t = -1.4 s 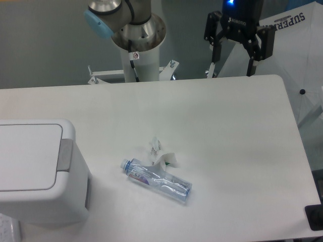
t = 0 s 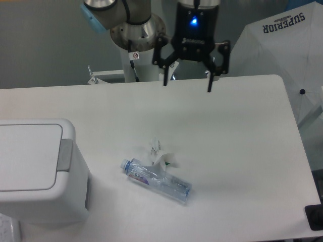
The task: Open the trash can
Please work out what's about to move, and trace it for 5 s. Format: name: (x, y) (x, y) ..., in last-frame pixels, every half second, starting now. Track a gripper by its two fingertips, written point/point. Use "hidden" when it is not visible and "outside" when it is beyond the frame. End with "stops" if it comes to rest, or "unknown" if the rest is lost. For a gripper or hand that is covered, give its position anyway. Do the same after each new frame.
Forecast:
gripper: (208, 90)/(168, 85) (162, 116)/(120, 112) (130, 139)/(87, 137) (113, 152)/(71, 152) (108, 157)/(67, 159) (108, 157)/(68, 158) (109, 157)/(68, 158) stops

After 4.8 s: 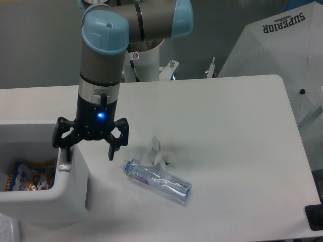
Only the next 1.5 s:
gripper: (109, 159)/(69, 160) (109, 158)/(68, 159) (124, 155)/(79, 156) (156, 143)/(109, 142)

